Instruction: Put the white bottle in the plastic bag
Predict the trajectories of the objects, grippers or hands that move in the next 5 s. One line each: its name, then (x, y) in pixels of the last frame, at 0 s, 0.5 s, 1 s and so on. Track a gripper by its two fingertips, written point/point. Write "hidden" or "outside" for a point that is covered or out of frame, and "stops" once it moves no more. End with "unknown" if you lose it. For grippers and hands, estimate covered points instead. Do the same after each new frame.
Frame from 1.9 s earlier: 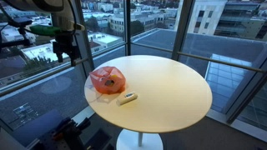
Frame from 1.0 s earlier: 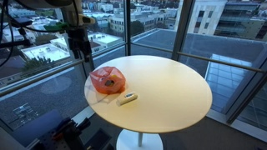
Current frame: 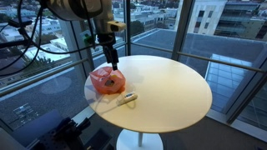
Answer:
white bottle: (127, 98) (127, 98) (127, 98) (127, 98) (127, 98) (127, 98) (128, 99) (130, 98) (132, 90) (131, 78) (128, 69)
gripper: (115, 70)/(110, 64) (123, 83)/(119, 75) (125, 86)/(121, 78) (127, 89)/(124, 80) (131, 98)/(128, 89) (132, 103)/(128, 94) (132, 104)/(128, 96) (135, 100)/(132, 96) (137, 93)/(135, 88) (136, 80)/(134, 76) (133, 70)/(132, 66)

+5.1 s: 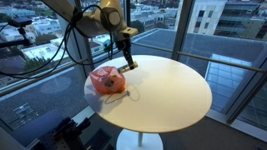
white bottle: (128, 67) (121, 68) (115, 71) (110, 74) (107, 75) (106, 78) (103, 80) stops
gripper: (133, 69)/(131, 66) (126, 69)/(124, 66) (120, 73)/(119, 70) (116, 74)/(114, 72) (112, 75)/(110, 73) (112, 78)/(110, 76) (113, 78)/(109, 74) (111, 78)/(107, 74) (106, 77)/(102, 74) stops

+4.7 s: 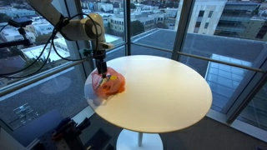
gripper: (104, 78)/(101, 74) (106, 78)/(103, 74) (108, 77)/(105, 73) (106, 76)/(103, 72) (102, 77)/(100, 74) (101, 79)/(99, 76) (101, 80)/(101, 78) (102, 79)/(102, 79) (105, 73)/(105, 73) (107, 70)/(107, 69) (108, 70)/(108, 68)

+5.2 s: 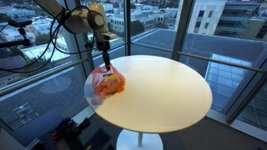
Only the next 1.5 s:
gripper: (109, 70)/(108, 68) (111, 70)/(109, 66) (112, 69)/(107, 65) (106, 66)/(98, 62)

